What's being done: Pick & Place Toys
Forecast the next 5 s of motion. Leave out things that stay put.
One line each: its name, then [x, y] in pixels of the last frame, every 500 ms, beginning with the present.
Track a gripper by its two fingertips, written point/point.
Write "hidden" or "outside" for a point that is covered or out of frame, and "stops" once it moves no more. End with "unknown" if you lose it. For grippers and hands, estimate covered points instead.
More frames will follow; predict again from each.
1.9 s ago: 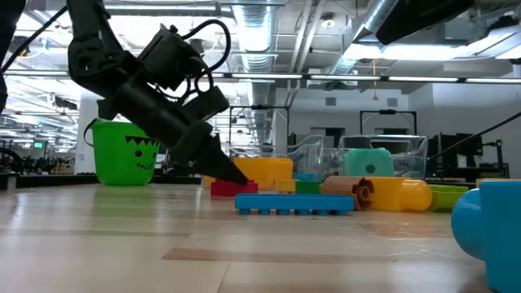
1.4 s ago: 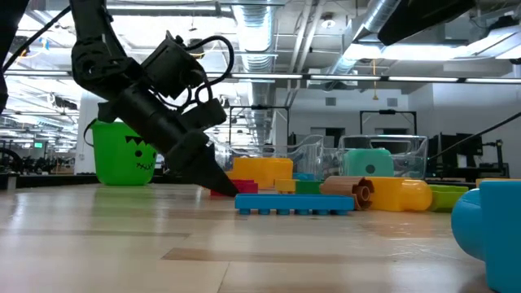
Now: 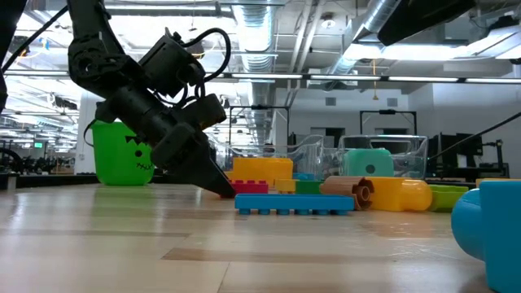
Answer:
red toy brick: [245, 189] [246, 189] [255, 148] [253, 122] [241, 123] [230, 124] [235, 155] [237, 166] stops
robot's left gripper: [232, 197]/[230, 198] [232, 196]/[231, 197] [246, 172]/[246, 172] [230, 106]/[239, 104] [219, 128]/[229, 127] [220, 130]/[230, 128] [220, 130]/[231, 128] [231, 117]/[241, 114] [241, 84]/[248, 76] [250, 74]/[253, 63] [238, 69]/[230, 40]
robot's right gripper: [418, 12]/[385, 41] [418, 12]/[385, 41] [418, 12]/[385, 41] [417, 11]/[384, 40] [410, 14]/[380, 42] [410, 15]/[380, 42] [410, 16]/[380, 43] [400, 25]/[374, 49] [345, 26]/[336, 50] [348, 28]/[338, 50] [375, 48]/[361, 66]

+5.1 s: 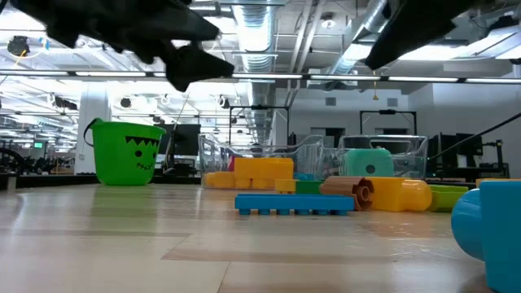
long blue toy brick: [294, 203] [294, 203] [294, 203] [294, 203] [294, 203] [294, 203] [293, 203] [290, 176] [282, 145] [264, 129] [268, 136]
robot's left gripper: [232, 67]/[218, 31] [245, 117]/[232, 95] [268, 147]/[262, 131] [274, 178]/[270, 174] [265, 194]/[258, 198] [259, 204]/[250, 210] [258, 206]/[252, 211] [261, 186]/[257, 185] [252, 145]/[254, 146] [241, 134]/[249, 138] [251, 140]/[259, 140]
robot's right gripper: [384, 49]/[368, 67] [399, 43]/[378, 63] [410, 43]/[385, 63] [410, 43]/[386, 63] [410, 43]/[386, 63] [410, 43]/[386, 63] [411, 43]/[386, 63] [411, 44]/[387, 64] [422, 40]/[394, 61] [418, 41]/[391, 62] [422, 48]/[394, 66]

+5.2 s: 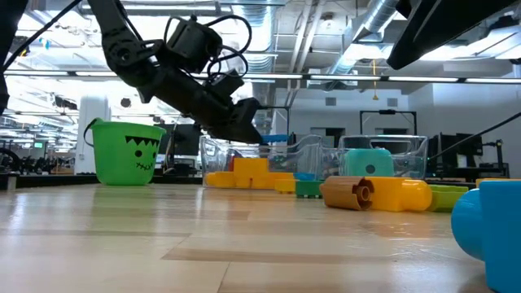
long blue toy brick: [269, 138] [273, 129] [267, 153] [277, 162] [285, 169] stops
robot's left gripper: [253, 141]/[261, 141] [256, 133]/[265, 131] [250, 127]/[263, 124] [239, 145]/[246, 146] [247, 145]/[247, 145] [247, 145]/[247, 145] [251, 116]/[251, 116] [264, 91]/[265, 90] [256, 130]/[271, 127] [289, 153]/[302, 149] [289, 159]/[290, 159]
robot's right gripper: [422, 48]/[394, 66] [422, 48]/[394, 66] [422, 48]/[394, 66] [422, 48]/[394, 66] [422, 48]/[394, 66] [422, 48]/[394, 66] [423, 49]/[395, 67] [424, 48]/[396, 66] [423, 47]/[395, 66] [439, 50]/[406, 68] [443, 49]/[409, 67]

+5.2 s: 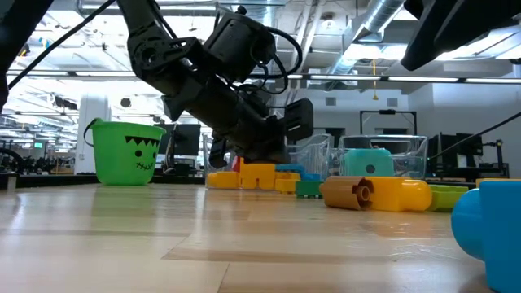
small yellow toy brick: [287, 186] [287, 186] [287, 186] [287, 186] [287, 186] [275, 187] [256, 188] [229, 189] [204, 189] stops
robot's left gripper: [288, 160]/[289, 160] [287, 160]/[287, 160] [297, 159]/[297, 159] [291, 168]/[291, 168] [289, 177]/[289, 177] [290, 183]/[290, 183] [276, 190]/[276, 190] [226, 180]/[226, 180] [196, 113]/[196, 112] [201, 108]/[198, 88] [212, 141]/[212, 131]
robot's right gripper: [443, 49]/[409, 67] [443, 49]/[409, 67] [443, 50]/[408, 68] [448, 48]/[412, 66] [449, 48]/[413, 66] [449, 48]/[413, 67] [469, 40]/[426, 62] [468, 39]/[425, 62] [468, 38]/[425, 61] [461, 41]/[420, 63] [462, 42]/[421, 63]

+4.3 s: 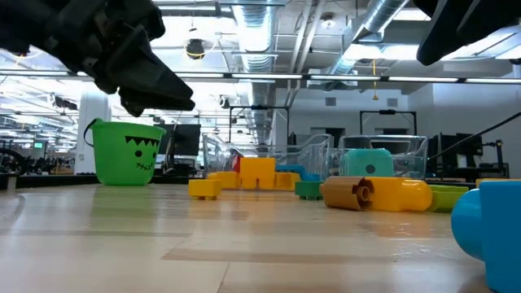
small yellow toy brick: [204, 189] [204, 189] [204, 189] [204, 189] [204, 189] [204, 189] [206, 190] [206, 190] [206, 190] [207, 190] [213, 171]
robot's left gripper: [194, 106]/[193, 95] [207, 118]/[206, 101] [215, 160]/[217, 157] [219, 177]/[227, 183] [214, 192]/[218, 198] [205, 201]/[204, 204] [192, 195]/[184, 194] [193, 193]/[191, 188] [204, 197]/[212, 198] [202, 198]/[208, 200] [205, 185]/[209, 186]
robot's right gripper: [468, 38]/[425, 61] [461, 42]/[421, 63] [468, 43]/[425, 64] [476, 41]/[430, 64] [492, 35]/[439, 60] [501, 34]/[444, 60] [519, 25]/[454, 56] stops

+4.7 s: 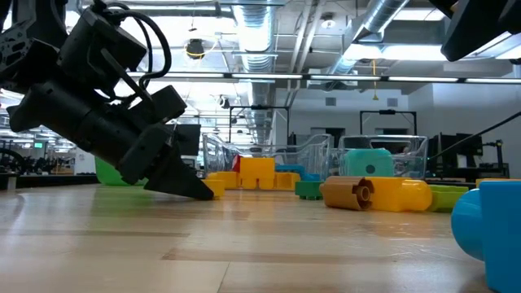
small yellow toy brick: [208, 190] [217, 159] [226, 128] [233, 107] [229, 123] [228, 128] [221, 149] [215, 164] stops
robot's left gripper: [203, 197]/[207, 199] [214, 146]/[219, 144] [219, 119]/[227, 116] [233, 112]/[242, 110] [226, 129]/[235, 127] [225, 133]/[235, 131] [224, 133]/[235, 131] [224, 130]/[241, 125] [240, 57]/[251, 36] [242, 33]/[250, 3] [242, 33]/[250, 3]
robot's right gripper: [517, 26]/[453, 56] [516, 26]/[453, 56] [480, 39]/[432, 63] [476, 41]/[429, 63] [475, 42]/[428, 63] [470, 44]/[425, 64] [470, 44]/[425, 64] [470, 43]/[425, 64] [426, 90]/[413, 94] [426, 117]/[426, 116] [420, 171]/[430, 164]

